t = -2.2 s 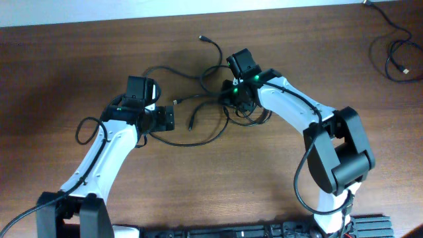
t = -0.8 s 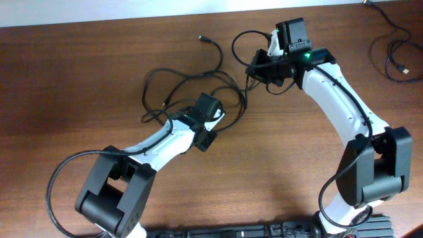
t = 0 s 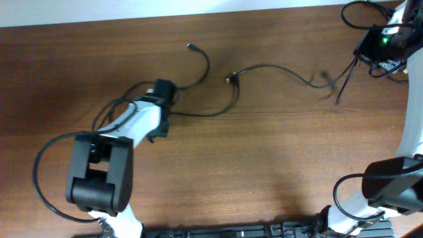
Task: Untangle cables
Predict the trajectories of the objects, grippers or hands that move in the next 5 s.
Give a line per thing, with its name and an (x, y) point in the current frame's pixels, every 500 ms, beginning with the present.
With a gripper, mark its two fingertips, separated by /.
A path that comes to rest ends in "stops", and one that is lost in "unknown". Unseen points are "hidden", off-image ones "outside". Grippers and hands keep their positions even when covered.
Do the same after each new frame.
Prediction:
black cable: (307, 78) (266, 74) (262, 74) (265, 80) (272, 89) (393, 99) (415, 131) (414, 130) (413, 133) stops
long black cable: (177, 96) (182, 96) (172, 96) (169, 96) stops
robot's left gripper: (146, 134)/(146, 134) (182, 119)/(186, 118) (153, 141)/(157, 140) (140, 137)/(162, 131) (145, 137)/(173, 128) (146, 112)/(176, 104) (146, 112)/(177, 104) (146, 112)/(177, 104) (147, 109)/(177, 101) (129, 106)/(161, 96) (102, 102)/(137, 88)
robot's right gripper: (358, 54)/(358, 54) (289, 55)/(292, 55) (270, 54)/(290, 56) (265, 65)/(282, 61) (291, 95)/(291, 95) (422, 118)/(422, 118) outside outside (302, 77)/(325, 87) (230, 86)/(256, 78) (196, 68)/(215, 55)

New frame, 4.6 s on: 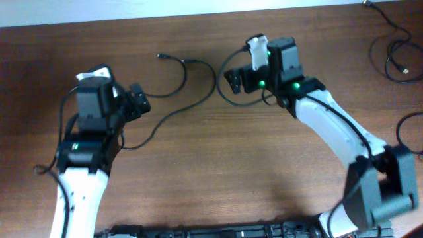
long black cable: (169, 96) (169, 96) (207, 104) (281, 106) (276, 100) (249, 92) (230, 88) (238, 99) (266, 95) (305, 81) (313, 82)
robot's left gripper: (112, 103)/(145, 90) (102, 102)/(137, 88) stops
robot's right gripper: (227, 76)/(253, 65) (198, 70)/(213, 59) (284, 54)/(285, 54) outside (288, 82)/(289, 82) (182, 24)/(182, 24) (225, 61)/(248, 61) (230, 86)/(231, 86) (312, 46)/(312, 46) (359, 50)/(359, 50) (292, 65)/(313, 68)

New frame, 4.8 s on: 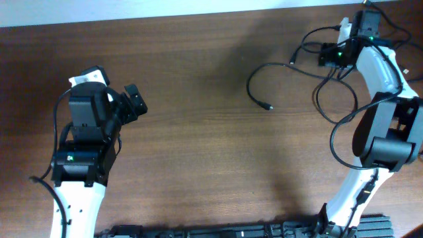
long black cable: (311, 83) (317, 81) (337, 89) (341, 86) (344, 85) (330, 73) (319, 65) (315, 63) stops
robot's right gripper: (320, 58)/(342, 60) (251, 98)/(273, 93) (310, 72)/(310, 72) (291, 60)/(319, 61) (372, 93)/(390, 104) (359, 96)/(359, 96) (328, 68)/(354, 77) (341, 64)/(380, 67) (315, 109)/(353, 111) (308, 120)/(344, 118) (301, 127)/(335, 125)

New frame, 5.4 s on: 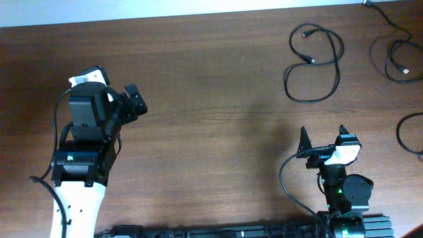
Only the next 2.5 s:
robot's left gripper: (101, 102)/(136, 88) (101, 102)/(136, 88) (100, 135)/(135, 122) (106, 144)/(137, 136) (105, 143)/(141, 139) (105, 143)/(141, 139)

